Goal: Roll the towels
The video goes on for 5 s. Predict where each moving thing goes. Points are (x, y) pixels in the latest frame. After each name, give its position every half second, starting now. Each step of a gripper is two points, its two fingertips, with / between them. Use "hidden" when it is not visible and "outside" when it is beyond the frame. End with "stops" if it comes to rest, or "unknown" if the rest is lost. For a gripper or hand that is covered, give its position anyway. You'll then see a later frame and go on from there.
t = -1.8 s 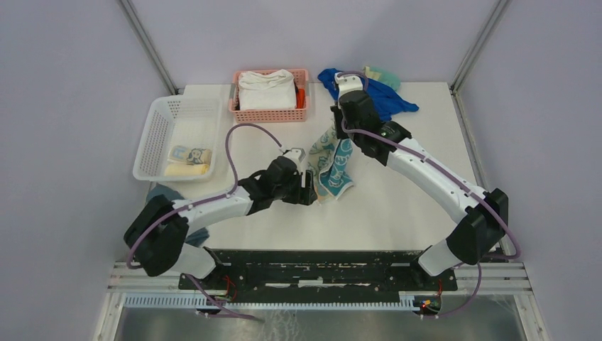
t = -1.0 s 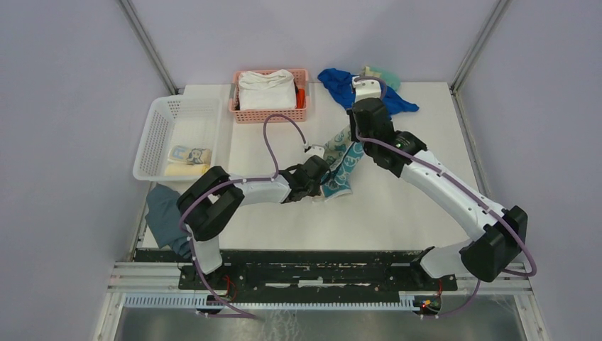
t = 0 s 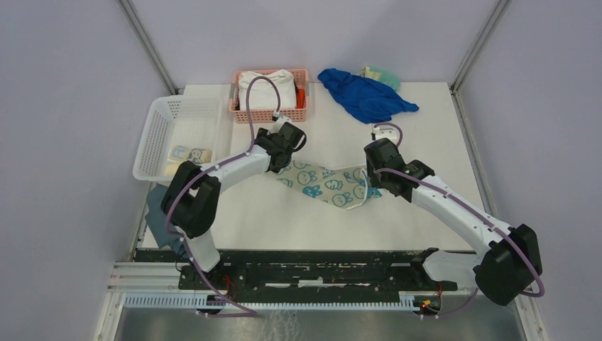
teal and cream rabbit-print towel: (327, 185) (327, 185) (327, 185) (327, 185) (313, 171) (305, 163) (318, 171) (327, 176) (326, 176) (325, 175) (320, 184)
robot's left gripper: (251, 151)/(263, 154) (259, 169)/(273, 170) (256, 180)/(268, 175) (265, 179)/(276, 174) (264, 175)/(264, 175) (245, 146)/(247, 146) (263, 151)/(274, 152) (272, 190)/(285, 190) (280, 194)/(292, 196) (288, 193)/(288, 193) (248, 168)/(248, 168)
robot's right gripper: (373, 178)/(385, 177) (376, 173)/(392, 175) (370, 162)/(383, 164) (358, 172)/(370, 174) (370, 168)/(370, 168) (379, 154)/(379, 154) (381, 156)/(381, 156) (380, 155)/(380, 155) (379, 158)/(379, 158) (380, 158)/(380, 158) (384, 166)/(384, 166)

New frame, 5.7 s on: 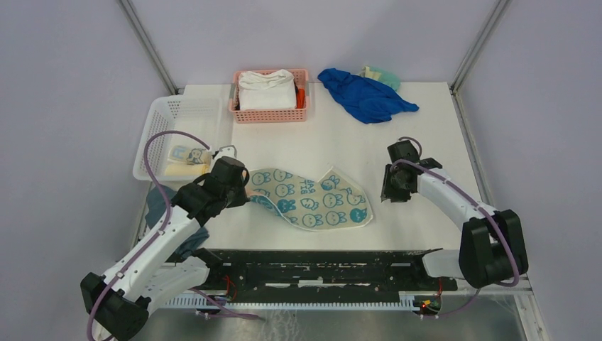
teal and cream rabbit-print towel: (312, 200) (312, 200) (312, 199) (314, 186) (318, 186) (321, 197) (325, 179) (325, 179) (325, 184) (325, 189) (325, 189)
robot's left gripper: (243, 194)/(243, 194) (244, 194)/(244, 194) (242, 193)/(242, 193) (237, 136)/(237, 136) (228, 150)/(228, 150) (250, 165)/(250, 165) (257, 150)/(257, 150) (253, 166)/(253, 166) (256, 203)/(256, 203) (252, 209)/(255, 208) (246, 200)/(254, 197)
robot's right gripper: (383, 198)/(390, 200) (367, 201)/(379, 204) (372, 215)/(372, 215) (399, 145)/(399, 145) (421, 165)/(421, 165) (396, 159)/(396, 159) (393, 150)/(393, 150) (396, 165)/(396, 165) (399, 189)/(399, 189) (398, 194)/(398, 195) (399, 185)/(408, 189)

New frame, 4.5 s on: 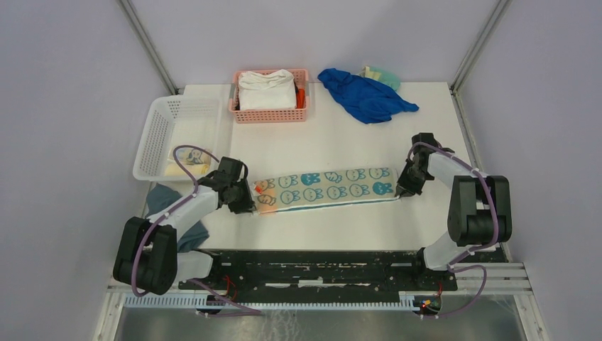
robot's left gripper: (251, 209)/(255, 208) (247, 200)/(254, 197) (250, 203)/(257, 200) (253, 205)/(256, 204) (250, 204)/(250, 204) (248, 213)/(248, 213) (240, 198)/(247, 195) (260, 185)/(260, 185) (258, 181)/(260, 180) (252, 173)/(256, 170) (253, 191)/(256, 189)
robot's right gripper: (397, 194)/(399, 195) (399, 184)/(407, 188) (396, 183)/(405, 187) (397, 190)/(402, 192) (402, 194)/(402, 194) (402, 208)/(402, 208) (398, 182)/(408, 187) (382, 176)/(386, 177) (383, 173)/(389, 175) (389, 170)/(393, 171) (390, 182)/(392, 182)

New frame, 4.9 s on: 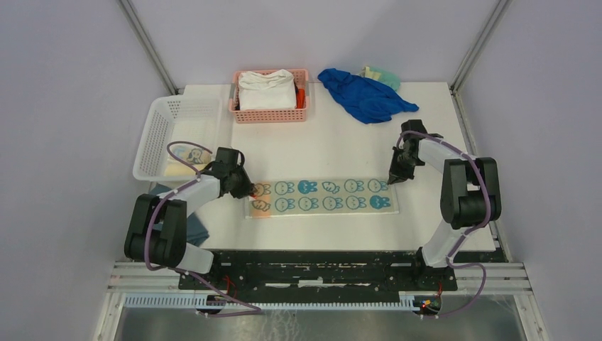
teal and cream rabbit-print towel: (322, 198) (322, 198) (322, 198) (322, 198) (348, 191) (337, 190) (329, 190) (322, 190) (321, 191) stops
robot's left gripper: (252, 192)/(255, 190) (252, 191)/(259, 187) (237, 178)/(250, 172) (229, 183)/(250, 173) (245, 192)/(264, 181) (269, 196)/(282, 187) (281, 197)/(285, 194) stops
robot's right gripper: (390, 182)/(391, 182) (392, 178)/(402, 181) (388, 193)/(398, 195) (390, 196)/(390, 196) (417, 179)/(417, 179) (376, 171)/(376, 171) (327, 173)/(327, 173) (299, 183)/(299, 183) (294, 188)/(294, 188) (288, 189)/(293, 188) (317, 179)/(330, 176)

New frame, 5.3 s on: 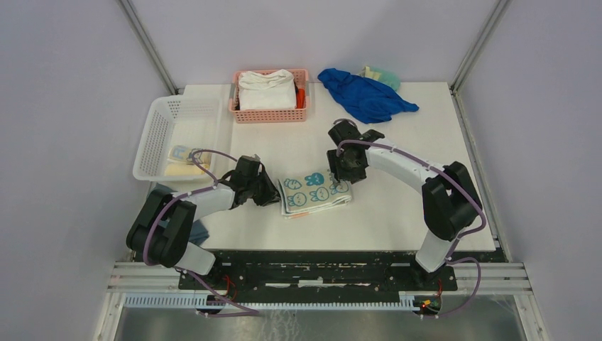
teal and cream rabbit-print towel: (315, 193) (315, 193) (316, 194) (316, 194) (313, 195) (311, 197) (310, 198) (308, 198) (307, 193) (307, 183) (308, 176)
robot's left gripper: (280, 198)/(282, 197) (280, 198)/(282, 197) (269, 193)/(279, 188) (295, 174)/(300, 172) (284, 199)/(286, 198) (283, 199)/(285, 197) (281, 199)/(284, 198) (280, 199)/(282, 198) (280, 189)/(284, 186) (282, 157)/(295, 151) (269, 182)/(283, 174)
robot's right gripper: (335, 185)/(349, 182) (347, 199)/(363, 196) (344, 189)/(362, 185) (333, 171)/(344, 170) (336, 176)/(343, 177) (331, 173)/(337, 175) (332, 201)/(336, 203) (328, 174)/(332, 178) (337, 181)/(340, 185) (342, 184)/(349, 185) (330, 172)/(338, 171)

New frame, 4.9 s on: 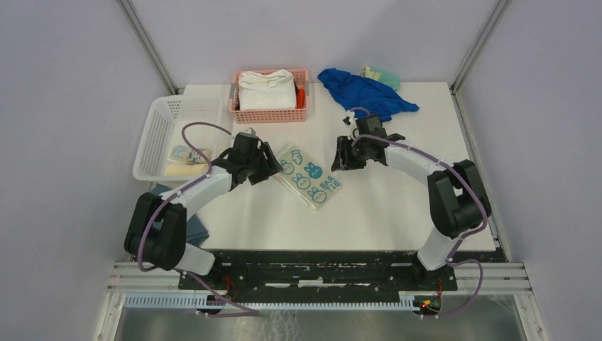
robot's left gripper: (268, 176)/(282, 169) (290, 162)/(303, 156) (287, 156)/(300, 151) (295, 200)/(301, 199) (283, 194)/(296, 191) (250, 194)/(268, 181) (252, 207)/(267, 191) (259, 209)/(273, 191) (277, 204)/(287, 191) (280, 198)/(281, 197) (281, 197)/(281, 196)
robot's right gripper: (332, 169)/(341, 168) (322, 195)/(330, 195) (320, 187)/(326, 186) (320, 200)/(322, 199) (310, 206)/(317, 200) (300, 213)/(307, 201) (301, 214)/(306, 205) (302, 209)/(302, 209) (300, 211)/(300, 211) (302, 210)/(303, 209) (296, 215)/(301, 207)

